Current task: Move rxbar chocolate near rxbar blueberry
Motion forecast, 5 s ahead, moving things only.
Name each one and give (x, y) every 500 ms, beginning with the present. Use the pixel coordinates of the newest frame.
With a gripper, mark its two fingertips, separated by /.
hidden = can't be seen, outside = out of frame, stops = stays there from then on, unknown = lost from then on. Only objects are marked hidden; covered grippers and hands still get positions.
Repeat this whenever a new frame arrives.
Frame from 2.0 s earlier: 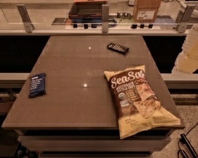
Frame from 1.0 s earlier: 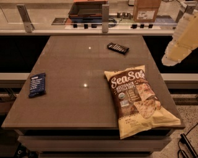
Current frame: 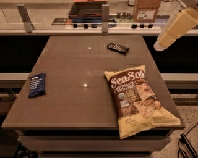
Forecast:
robot gripper: (158, 47)/(182, 3) (155, 50)/(176, 5) (153, 54)/(170, 6) (151, 47)/(170, 4) (148, 41)/(169, 2) (143, 40)/(162, 8) (138, 39)/(155, 13) (132, 40)/(148, 18) (126, 41)/(141, 24) (119, 44)/(136, 28) (115, 47)/(134, 31)

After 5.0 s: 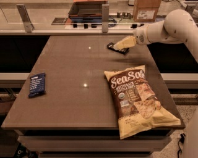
black chocolate rxbar: (118, 48) (118, 48) (118, 48) (118, 48) (118, 48) (118, 48) (118, 48) (120, 47) (120, 45) (118, 43) (117, 41)
robot gripper: (115, 47)/(134, 31) (114, 49)/(132, 34) (113, 51)/(131, 35) (116, 53)/(132, 39) (116, 54)/(131, 40) (116, 53)/(129, 41) (116, 52)/(127, 41) (118, 48)/(124, 42) (118, 46)/(122, 41) (117, 44)/(121, 39) (115, 43)/(119, 37)

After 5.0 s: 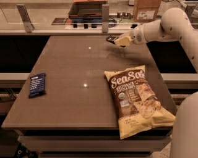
black chocolate rxbar: (117, 41) (109, 41) (100, 44) (91, 48) (81, 52) (75, 58) (69, 64) (66, 67) (67, 70) (67, 71) (65, 71)
robot gripper: (115, 43)/(119, 37) (108, 43)/(112, 37) (99, 45)/(103, 39) (89, 50)/(94, 43) (79, 54)/(84, 47) (73, 60)/(79, 53) (66, 67)/(73, 59) (63, 69)/(71, 62) (63, 71)/(70, 65) (62, 73)/(69, 67) (60, 73)/(68, 66)

